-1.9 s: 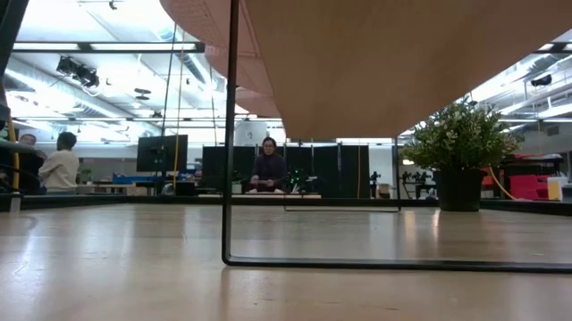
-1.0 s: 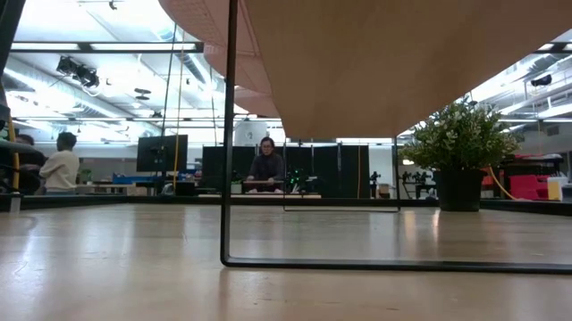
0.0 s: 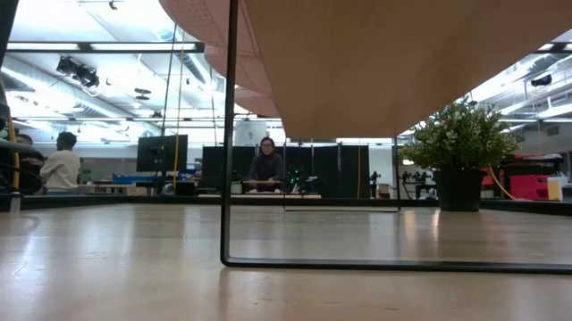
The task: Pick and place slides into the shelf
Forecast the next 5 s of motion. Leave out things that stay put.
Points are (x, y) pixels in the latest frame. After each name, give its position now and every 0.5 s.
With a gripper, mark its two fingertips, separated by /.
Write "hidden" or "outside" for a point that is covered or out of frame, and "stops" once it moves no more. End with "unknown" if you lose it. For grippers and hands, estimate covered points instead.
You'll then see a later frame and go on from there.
wooden shelf with black metal legs: (391, 125) (391, 125) (391, 125) (393, 125) (397, 126) (400, 127) (402, 127) (403, 127) (403, 128) (406, 129) (408, 130)
pink slide sandal: (340, 11) (340, 11) (340, 11) (345, 10) (351, 10) (357, 10) (359, 9) (361, 9) (361, 9) (366, 7) (371, 6)
pink slide sandal: (335, 61) (335, 61) (335, 61) (341, 59) (347, 57) (354, 54) (356, 54) (359, 53) (359, 53) (375, 43) (379, 43)
pink slide sandal: (333, 95) (333, 95) (333, 95) hidden hidden hidden hidden hidden (366, 88) stops
left gripper: outside (273, 70)/(290, 46) (276, 87)/(293, 64) (283, 90)/(298, 69) (291, 88)/(303, 70) (299, 86)/(307, 70) (301, 84)/(309, 70) (303, 82)/(310, 69) (297, 81)/(303, 69) (301, 76)/(307, 63) (300, 76)/(307, 63)

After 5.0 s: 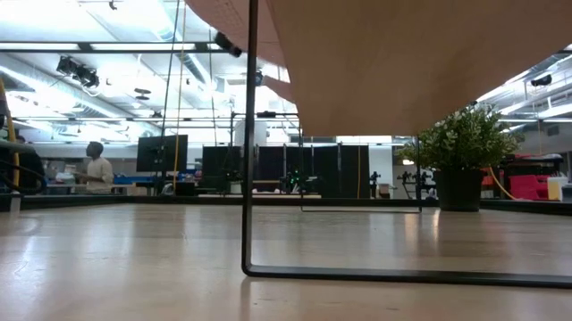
pink slide sandal: (379, 43) (364, 53) (364, 53) (364, 53) (364, 53) (364, 53) (364, 53) (364, 53) (365, 53) stops
left gripper: (300, 76)/(307, 63) (297, 76)/(310, 51) (299, 67)/(314, 41) (302, 58)/(317, 31) stops

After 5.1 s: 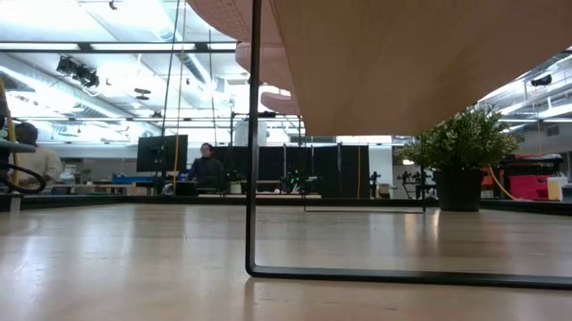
left gripper: (302, 56)/(317, 29) (302, 58)/(317, 31) (299, 61)/(315, 34) (299, 62)/(314, 35) (293, 65)/(307, 39) (291, 60)/(304, 39) (291, 59)/(304, 37) (294, 57)/(307, 35) (303, 51)/(319, 26) (310, 49)/(328, 25) (316, 49)/(334, 27)

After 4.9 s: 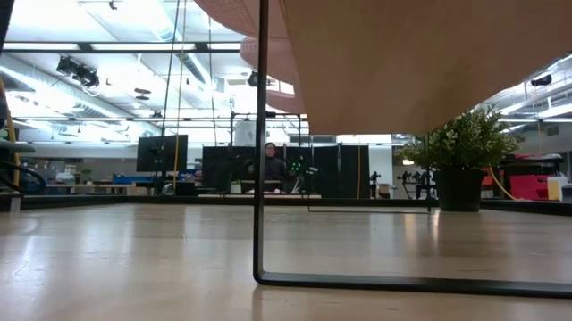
left gripper: (316, 49)/(334, 27) (316, 49)/(334, 27) (307, 49)/(325, 27) (305, 54)/(323, 31) (306, 62)/(324, 38) (302, 71)/(319, 47) (299, 76)/(316, 52) (299, 78)/(313, 56) (299, 84)/(308, 70) (324, 80)/(331, 67) (347, 78)/(354, 64)

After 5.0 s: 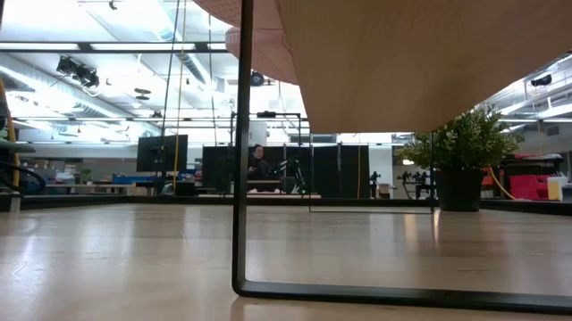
pink slide sandal: hidden hidden (433, 81) (441, 78) (442, 77) (440, 77) (432, 77) (426, 76) (426, 75) (420, 76) (419, 76)
left gripper: (347, 78)/(354, 64) (371, 75)/(378, 62) (390, 73)/(397, 59) (393, 71)/(400, 58) (392, 70)/(399, 57) (383, 68)/(394, 50) (356, 68)/(372, 45) (338, 70)/(354, 45) (329, 71)/(345, 45) (318, 71)/(333, 43) (286, 66)/(296, 31)

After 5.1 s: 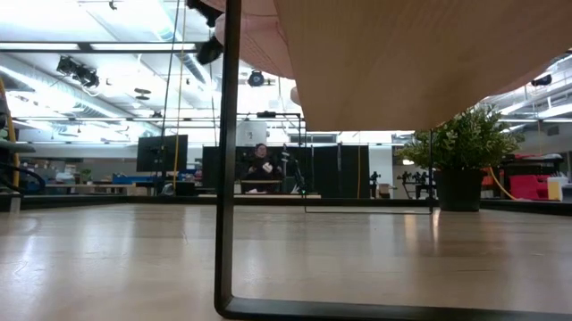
pink slide sandal: (385, 0) (385, 0) (385, 0) (385, 0) (385, 0) (383, 0) (377, 0) stops
pink slide sandal: (364, 37) (364, 37) (364, 37) (364, 37) (364, 37) (361, 37) (353, 37) (347, 37) stops
pink slide sandal: (419, 76) (419, 76) (419, 76) (419, 76) (419, 76) (414, 76) (403, 76) (394, 76) (399, 76) stops
left gripper: (280, 65)/(288, 29) (249, 73)/(254, 54) (236, 77)/(238, 69) (240, 76)/(240, 71) (247, 77)/(247, 73) stops
right gripper: outside outside outside (505, 90)/(490, 51) (482, 86)/(468, 47) (468, 89)/(455, 51) (454, 92)/(442, 55) (445, 94)/(434, 57) (459, 89)/(447, 50) (447, 103)/(436, 60) (435, 116)/(426, 71)

